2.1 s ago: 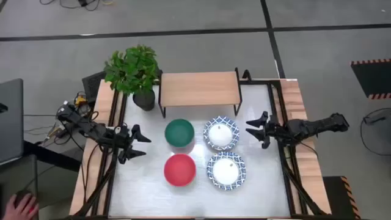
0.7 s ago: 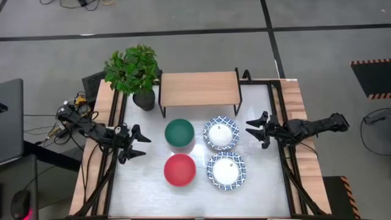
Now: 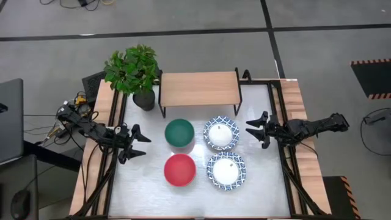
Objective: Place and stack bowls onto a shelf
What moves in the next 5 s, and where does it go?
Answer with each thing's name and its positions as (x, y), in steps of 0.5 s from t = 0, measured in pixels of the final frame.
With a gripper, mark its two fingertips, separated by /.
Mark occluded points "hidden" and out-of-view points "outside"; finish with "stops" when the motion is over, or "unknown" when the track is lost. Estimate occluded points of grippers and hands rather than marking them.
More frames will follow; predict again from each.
robot's left gripper: (151, 142)/(146, 153) (151, 142)/(147, 150) (151, 133)/(149, 136) (149, 126)/(148, 125) (149, 125)/(147, 123) (148, 123)/(147, 121) stops
robot's right gripper: (246, 130)/(246, 123) (246, 130)/(246, 123) (246, 129)/(246, 122) (247, 127)/(246, 123) (247, 124)/(246, 123) (246, 122)/(249, 122) (238, 128)/(243, 127) (232, 130)/(239, 129) (228, 130)/(234, 130) stops

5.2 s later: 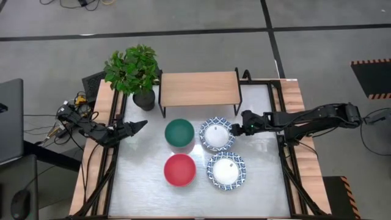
blue patterned paper bowl: (217, 134) (214, 135) (212, 136) (212, 136) (211, 136) (209, 133) (207, 128) (202, 115) (194, 93) (184, 88) (180, 85)
robot's right gripper: (230, 131)/(236, 130) (227, 133)/(234, 132) (224, 134)/(230, 133) (223, 134)/(229, 133) (225, 134)/(228, 134) (226, 133)/(226, 133) (222, 128)/(222, 128) (217, 114)/(217, 114) (208, 92)/(208, 92) (196, 84)/(197, 84) (197, 83)/(198, 83)

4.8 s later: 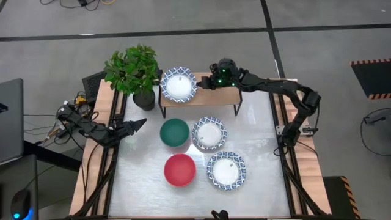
robot's right gripper: (196, 84)/(197, 84) (197, 79)/(200, 79) (225, 110)/(230, 106) (244, 149)/(249, 144) (239, 159)/(243, 153) (235, 154)/(238, 147) (233, 154)/(235, 147) (232, 154)/(234, 147) stops

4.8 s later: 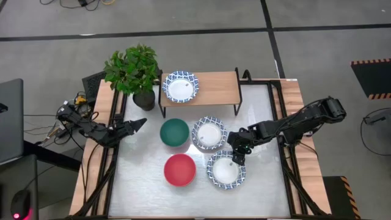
blue patterned paper bowl: (226, 170) (226, 170) (226, 170) (225, 166) (225, 163) (222, 147) (219, 129) (216, 110) (211, 108) (206, 110) (201, 112)
robot's left gripper: (145, 118)/(146, 119) (145, 118)/(146, 119) (145, 118)/(146, 119) (145, 118)/(146, 119) (145, 118)/(146, 119) (145, 118)/(146, 119) (145, 118)/(146, 119) (146, 120)/(146, 120) (147, 124)/(142, 125) (153, 122)/(150, 126) (170, 124)/(173, 131)
robot's right gripper: (232, 155)/(233, 149) (231, 155)/(233, 148) (231, 156)/(233, 150) (232, 152)/(232, 152) (231, 147)/(231, 147) (228, 138)/(229, 138) (237, 122)/(237, 122) (230, 97)/(231, 97) (216, 100)/(216, 100) stops

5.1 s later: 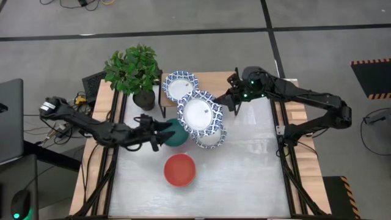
blue patterned paper bowl: (200, 112) (199, 114) (198, 116) (198, 116) (198, 115) (207, 120) (217, 125) (226, 129) (228, 124) (230, 118) (230, 117)
blue patterned paper bowl: hidden hidden hidden hidden (198, 117) (198, 120) (198, 123) (199, 127) (201, 127) (204, 127) (205, 129)
robot's left gripper: (174, 124)/(176, 132) (183, 124)/(184, 131) (182, 122)/(184, 127) (183, 121)/(183, 122) (181, 122)/(181, 122) (181, 122)/(181, 122) (181, 125)/(181, 125) (182, 130)/(182, 130) (182, 134)/(183, 134) (186, 131)/(186, 131) (189, 135)/(189, 135)
robot's right gripper: (213, 102)/(214, 101) (212, 104)/(213, 103) (212, 104)/(213, 103) (212, 103)/(213, 103) (212, 102)/(212, 101) (219, 107)/(219, 107) (237, 120)/(238, 120) (236, 116)/(236, 115) (238, 114)/(239, 114) (242, 105)/(242, 104) (243, 102)/(243, 102)

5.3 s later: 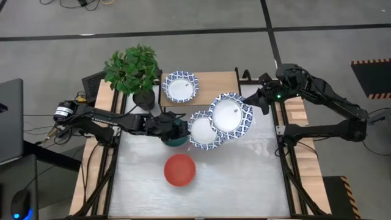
blue patterned paper bowl: (230, 116) (230, 116) (216, 99) (196, 92) (188, 78) (181, 74) (179, 79) (182, 81) stops
robot's left gripper: (190, 133)/(190, 133) (188, 131)/(191, 130) (193, 135)/(196, 134) (178, 140)/(177, 140) (164, 136)/(162, 138) (153, 130)/(149, 133) (156, 133)/(154, 136) (157, 129)/(155, 133) (157, 127)/(156, 131) (157, 127)/(157, 130) (157, 122)/(157, 126)
robot's right gripper: (243, 102)/(243, 102) (243, 102)/(243, 102) (228, 88)/(229, 87) (208, 80)/(208, 80) (205, 67)/(206, 67) (193, 69)/(194, 68) (191, 71)/(192, 71) (193, 71)/(196, 70) (198, 72)/(201, 70) (205, 72)/(209, 69) (199, 71)/(202, 68)

